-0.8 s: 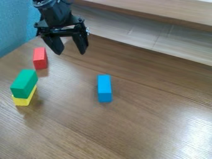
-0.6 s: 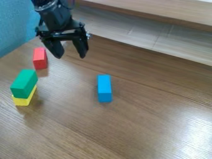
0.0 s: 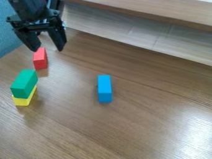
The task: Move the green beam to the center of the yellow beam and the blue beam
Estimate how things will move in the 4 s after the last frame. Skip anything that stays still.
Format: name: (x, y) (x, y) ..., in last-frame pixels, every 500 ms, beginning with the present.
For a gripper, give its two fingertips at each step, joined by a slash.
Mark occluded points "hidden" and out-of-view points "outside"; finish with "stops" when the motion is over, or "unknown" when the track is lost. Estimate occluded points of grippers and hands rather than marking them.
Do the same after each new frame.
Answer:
green beam: (24, 84) (24, 84) (24, 84) (24, 84) (24, 84) (32, 78) (46, 69) (60, 76) (70, 87)
black robot gripper: (35, 51)/(60, 51) (11, 62)/(36, 61) (6, 72)/(31, 72) (5, 80)/(31, 80) (7, 86)/(32, 85) (17, 82)/(40, 83) (34, 73)/(53, 76) (51, 79)/(67, 83) (61, 89)/(76, 94)

